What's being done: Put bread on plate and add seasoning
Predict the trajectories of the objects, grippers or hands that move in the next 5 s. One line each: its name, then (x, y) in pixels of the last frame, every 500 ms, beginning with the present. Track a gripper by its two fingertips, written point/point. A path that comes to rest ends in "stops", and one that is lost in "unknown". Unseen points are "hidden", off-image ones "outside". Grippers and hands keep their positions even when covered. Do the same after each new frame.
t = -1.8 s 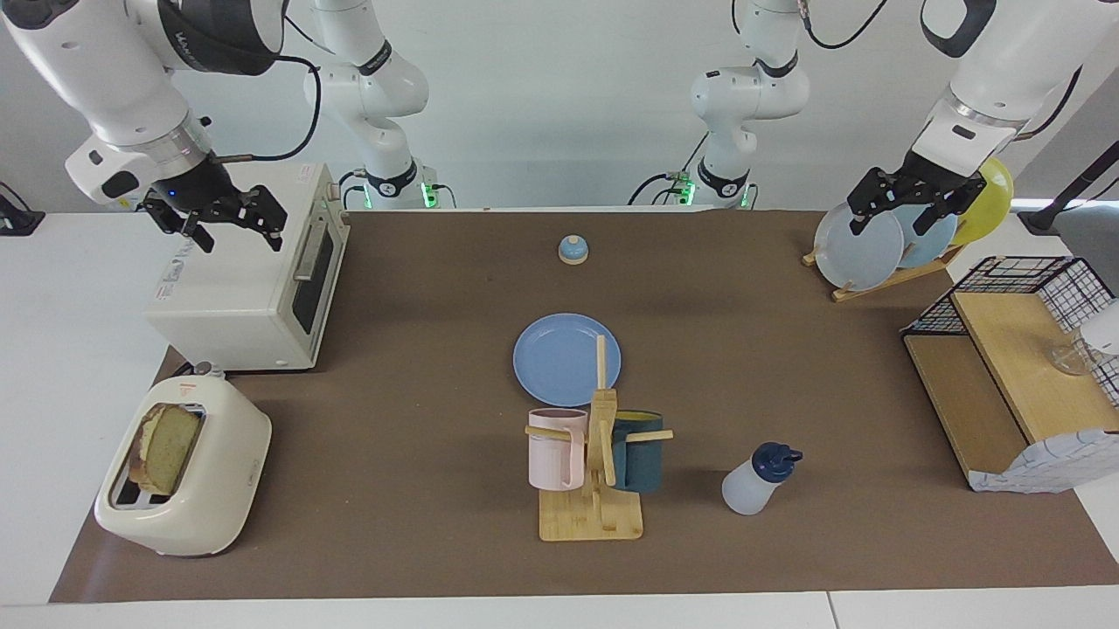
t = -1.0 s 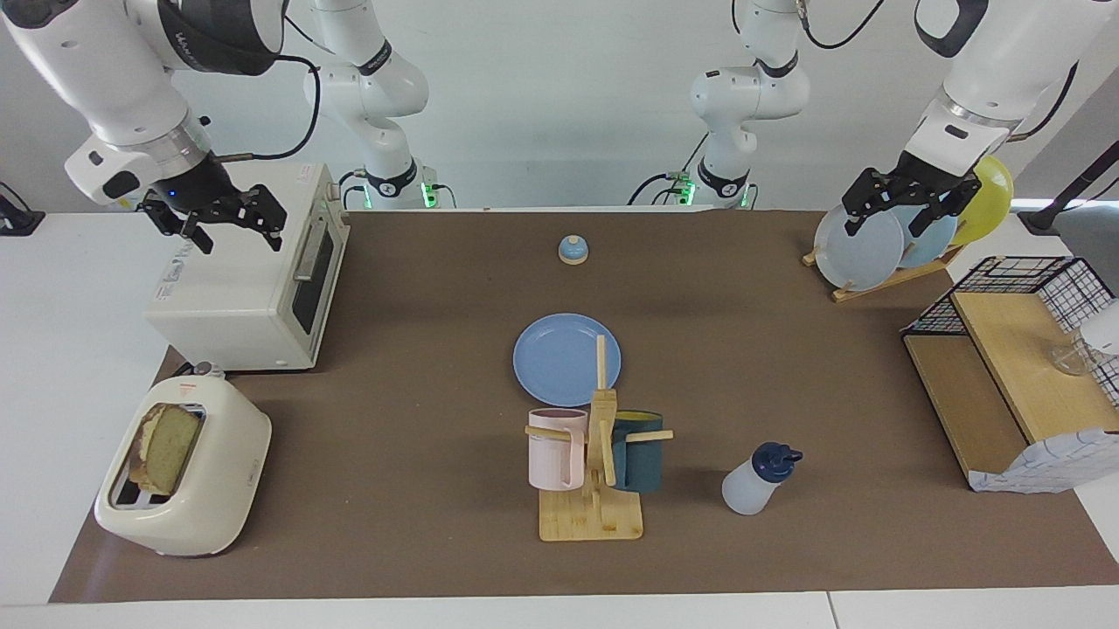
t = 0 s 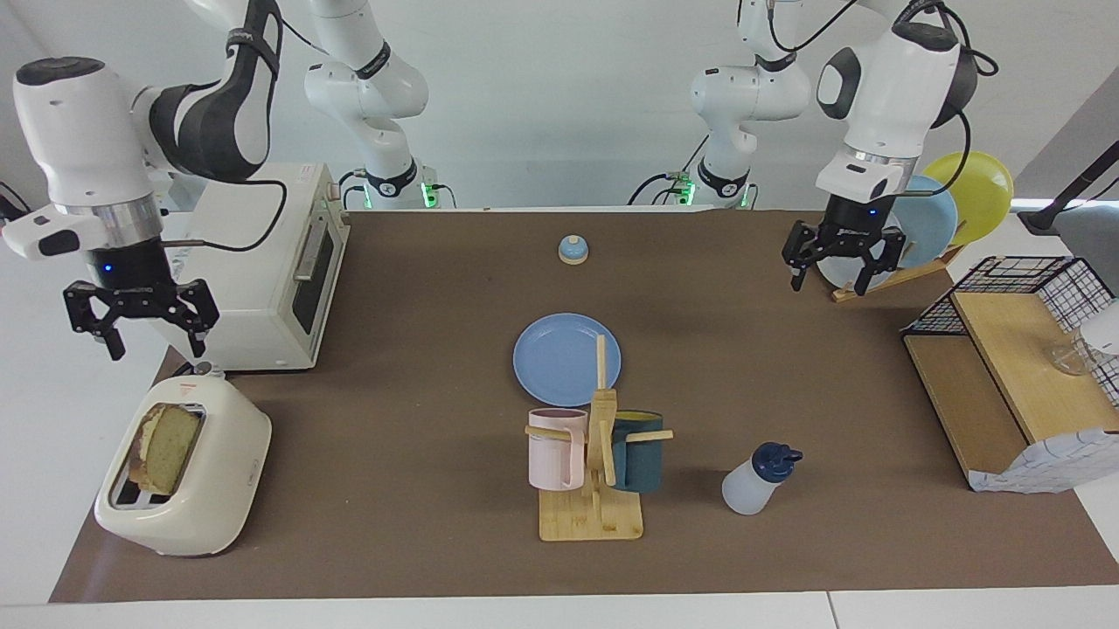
slice of bread: (164, 451) (164, 451) (164, 451) (169, 446) (242, 355) (320, 324) (536, 332) (569, 338) (579, 342) (579, 349) (570, 354)
robot's left gripper: (803, 288)/(862, 291) (733, 322)/(788, 329) (697, 379)/(746, 386) (694, 414)/(744, 416) (698, 443)/(750, 443) (730, 465)/(785, 462) (723, 479)/(779, 477) (729, 486)/(783, 482) (725, 499)/(778, 494) (738, 505)/(772, 501) (749, 505)/(781, 502)
robot's right gripper: (122, 357)/(198, 355) (135, 419)/(209, 416) (142, 428)/(176, 427) (171, 410)/(178, 410) (239, 309)/(245, 308) (409, 291)/(414, 290) (540, 311)/(544, 309) (567, 320)/(571, 319) (571, 323)/(575, 321) (576, 328)/(580, 327) (551, 338)/(555, 337)

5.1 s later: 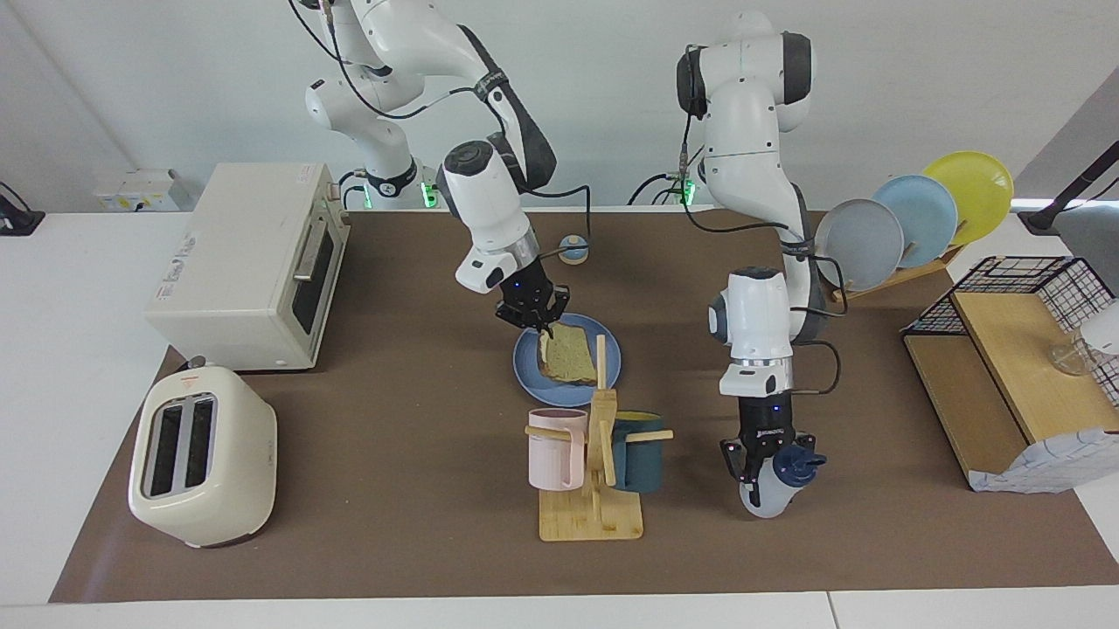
seasoning bottle with blue cap: (778, 480) (790, 429) (779, 339) (727, 258) (684, 224) (687, 210) stops
robot's left gripper: (758, 505)/(787, 501) (768, 467)/(801, 470) (761, 341)/(787, 359) (720, 261)/(735, 283) (685, 231)/(694, 252) (688, 220)/(697, 241) stops
robot's right gripper: (546, 339)/(550, 338) (532, 340)/(538, 339) (492, 349)/(537, 341) (434, 340)/(487, 335) (316, 266)/(376, 267) (256, 224)/(320, 227) (385, 211)/(441, 192) (564, 169)/(621, 149) (623, 178)/(660, 165) (632, 183)/(660, 173) (639, 187)/(660, 179)

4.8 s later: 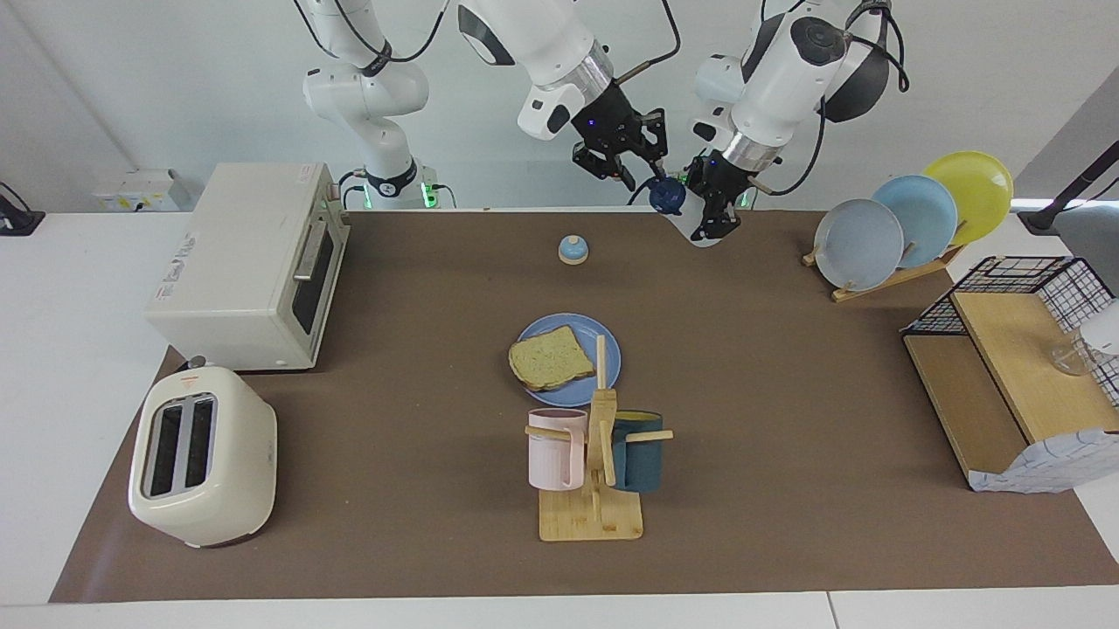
seasoning bottle with blue cap: (687, 210) (687, 210) (687, 213) (684, 212) (692, 217) (680, 255) (660, 291) (642, 303) (647, 298) (649, 295) (638, 293)
robot's left gripper: (687, 219)/(697, 239) (687, 219)/(696, 240) (688, 220)/(697, 240) (686, 218)/(695, 238) (697, 224)/(708, 244) (697, 259)/(709, 278) (677, 292)/(688, 310) (656, 302)/(663, 320) (668, 292)/(676, 309) (680, 282)/(689, 299) (656, 283)/(662, 299)
robot's right gripper: (635, 187)/(663, 178) (645, 185)/(655, 182) (645, 188)/(648, 187) (629, 206)/(634, 204) (391, 276)/(434, 275) (228, 245)/(287, 248) (232, 236)/(290, 239) (224, 235)/(282, 239) stops

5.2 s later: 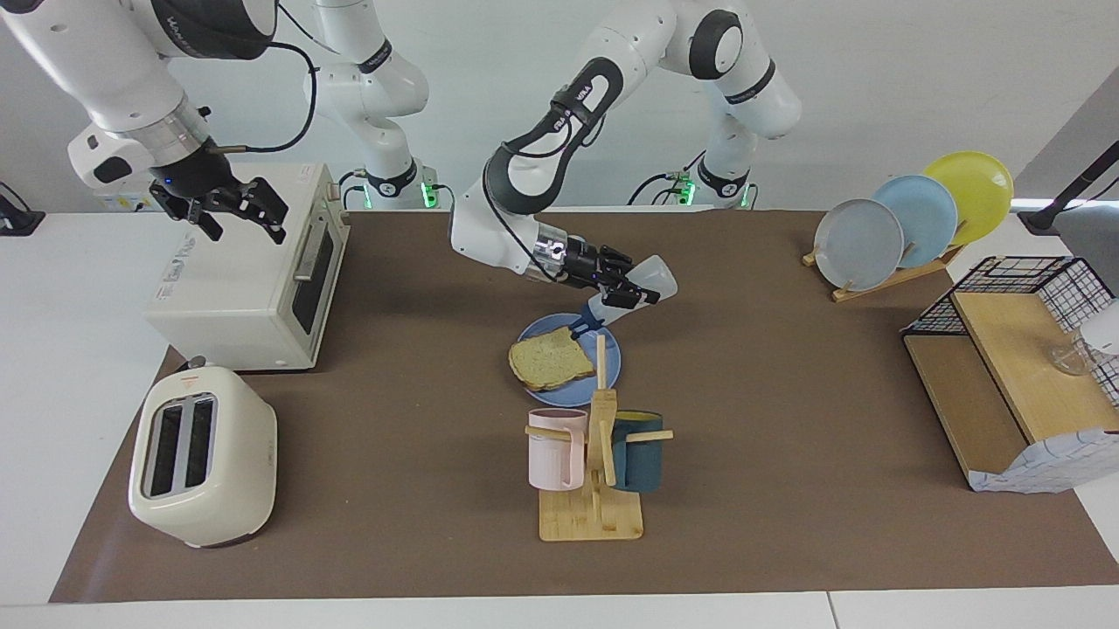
seasoning bottle with blue cap: (631, 292) (667, 318) (642, 307) (649, 312) (674, 318) (716, 300) (774, 318) (804, 358) (806, 387) (793, 421) (774, 450)
robot's left gripper: (655, 285)/(659, 300) (690, 309)/(695, 326) (654, 298)/(655, 314) (675, 307)/(678, 324) (694, 310)/(700, 327) (735, 291)/(753, 306) (773, 307)/(802, 321) (783, 366)/(815, 376) (782, 404)/(813, 407) (772, 442)/(802, 442) (751, 480)/(781, 480)

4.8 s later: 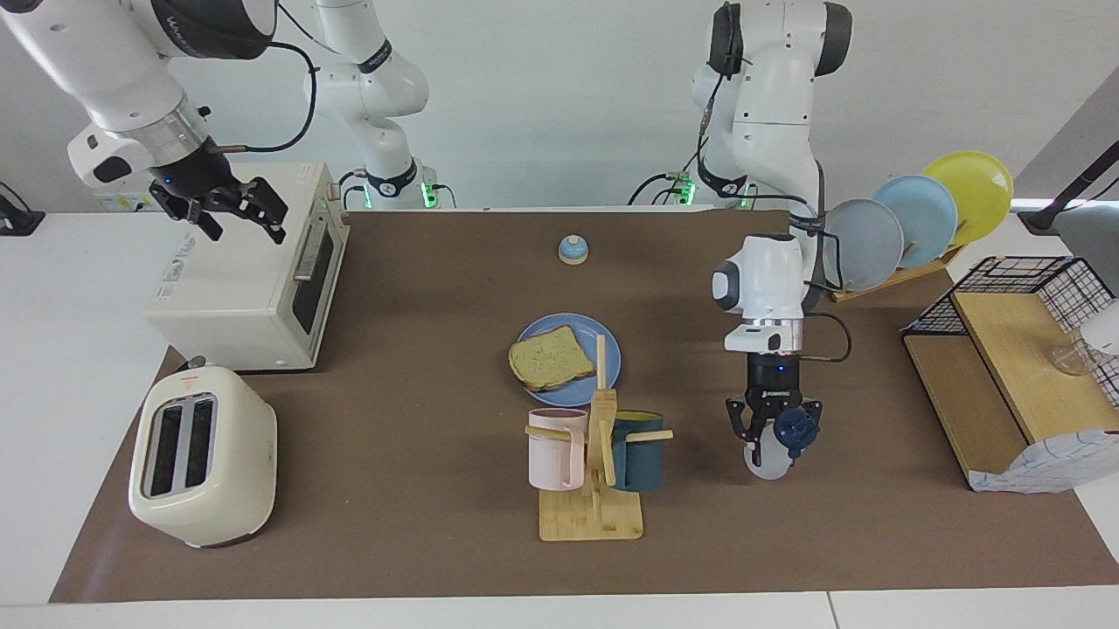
seasoning bottle with blue cap: (780, 444) (767, 457) (756, 466) stops
robot's left gripper: (761, 466)/(790, 466) (745, 488)/(775, 489) (737, 487)/(762, 488) (724, 478)/(770, 480) (720, 473)/(772, 476) (720, 461)/(772, 463) (730, 417)/(783, 420) (743, 363)/(797, 371) (799, 312)/(859, 322) (849, 241)/(912, 248) (863, 224)/(924, 230)

